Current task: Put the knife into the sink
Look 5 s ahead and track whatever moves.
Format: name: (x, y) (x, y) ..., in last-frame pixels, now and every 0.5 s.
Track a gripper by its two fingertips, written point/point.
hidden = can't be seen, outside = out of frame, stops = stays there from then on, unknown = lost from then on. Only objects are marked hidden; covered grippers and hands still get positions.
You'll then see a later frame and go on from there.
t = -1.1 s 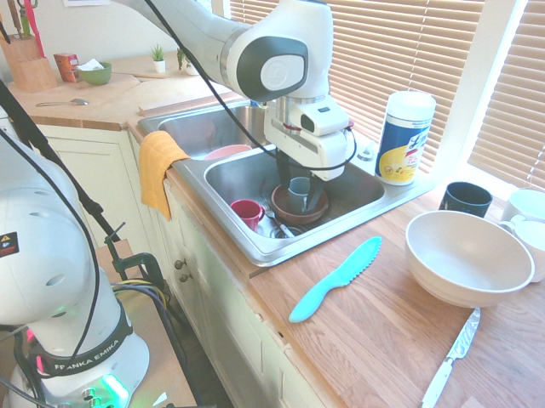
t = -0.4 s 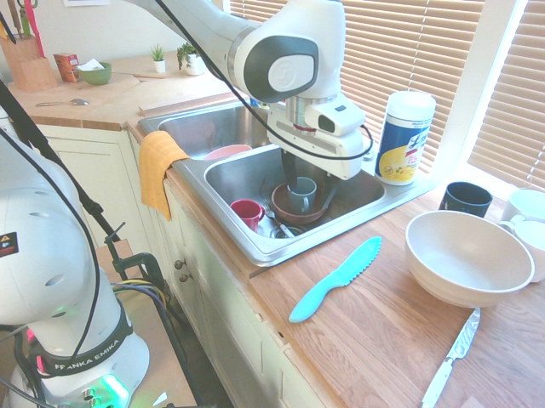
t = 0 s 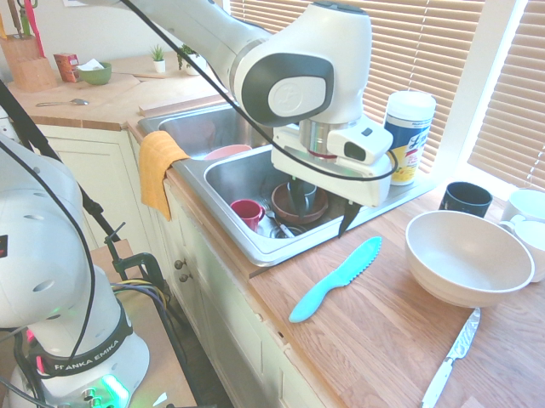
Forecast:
turquoise plastic knife: (336, 278) (336, 278) (336, 278) (336, 278) (336, 278) (336, 281) (336, 285) (339, 266) (347, 232) (325, 188) (301, 176)
gripper: (344, 238)/(305, 220) (350, 283)/(307, 262) (352, 307)/(310, 285) (353, 306)/(311, 284) (346, 300)/(319, 286) (342, 296)/(328, 289) (339, 294)/(332, 291) (341, 280)/(334, 277) (351, 238)/(344, 235) (319, 181)/(314, 179) (288, 178)/(285, 175)

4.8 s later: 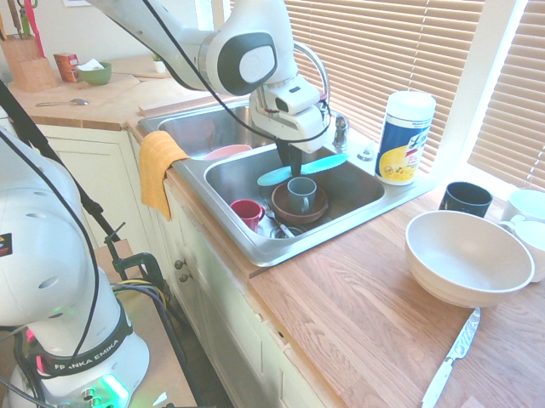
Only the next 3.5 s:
turquoise plastic knife: (302, 169) (300, 187) (306, 210) (313, 216) (314, 223) (315, 229) stops
gripper: (296, 171)/(292, 168) (289, 189)/(286, 186) (295, 215)/(292, 212) (299, 223)/(296, 221) (298, 231)/(295, 229) (299, 234)/(295, 229) (307, 232)/(296, 221) (317, 209)/(299, 195)

